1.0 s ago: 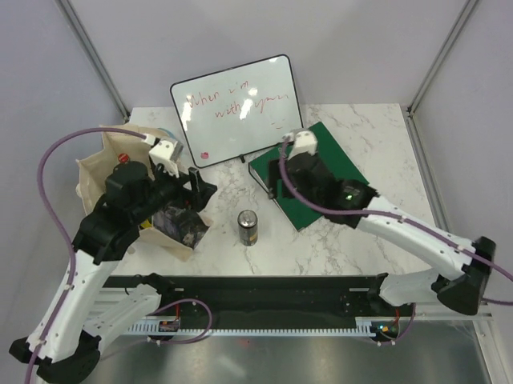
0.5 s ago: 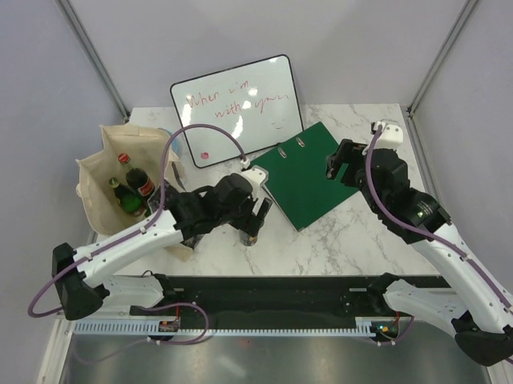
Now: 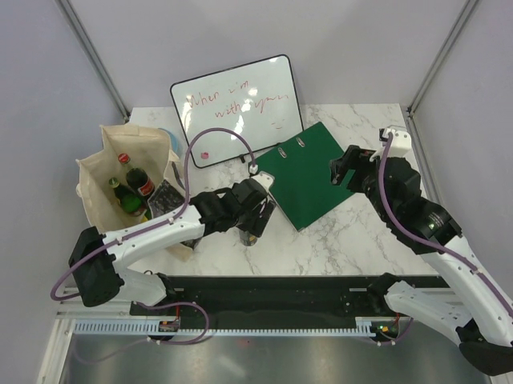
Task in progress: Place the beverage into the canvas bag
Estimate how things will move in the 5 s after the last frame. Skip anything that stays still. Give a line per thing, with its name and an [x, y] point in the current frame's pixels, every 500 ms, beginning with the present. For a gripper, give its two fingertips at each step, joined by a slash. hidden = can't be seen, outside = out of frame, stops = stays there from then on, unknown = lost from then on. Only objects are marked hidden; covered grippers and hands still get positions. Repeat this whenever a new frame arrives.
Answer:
dark beverage can: [248, 228] [246, 226] [225, 208] [158, 162] [132, 138] [141, 149] hidden hidden hidden hidden hidden
robot's left gripper: [241, 214]/[262, 226] [241, 218]/[257, 225] [229, 187]/[247, 195] [125, 127]/[149, 126] [105, 129]/[129, 125] [128, 144]/[150, 142] [139, 160]/[159, 157] [145, 173]/[164, 170] [148, 175]/[166, 172] stops
robot's right gripper: [333, 162]/[360, 165] [334, 163]/[362, 166] [333, 165]/[360, 167] [328, 168]/[353, 169] [327, 171]/[352, 172] [325, 171]/[351, 170] [299, 175]/[322, 173] [298, 174]/[320, 172] [298, 173]/[320, 172] [294, 175]/[316, 173] [292, 175]/[314, 173]

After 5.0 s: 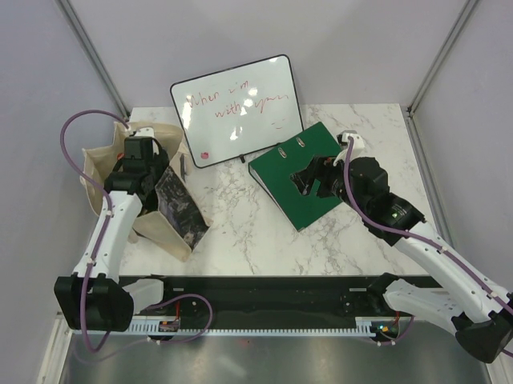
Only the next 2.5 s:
robot's left gripper: [147, 179]/[167, 176] [140, 173]/[163, 169] [129, 158]/[154, 153] [155, 135]/[184, 138] [216, 174]/[234, 190] [210, 176]/[229, 194]
robot's right gripper: [292, 175]/[314, 173] [293, 175]/[314, 173] [288, 178]/[310, 176] [288, 177]/[311, 173] [318, 169]/[345, 167] [330, 168]/[359, 167]

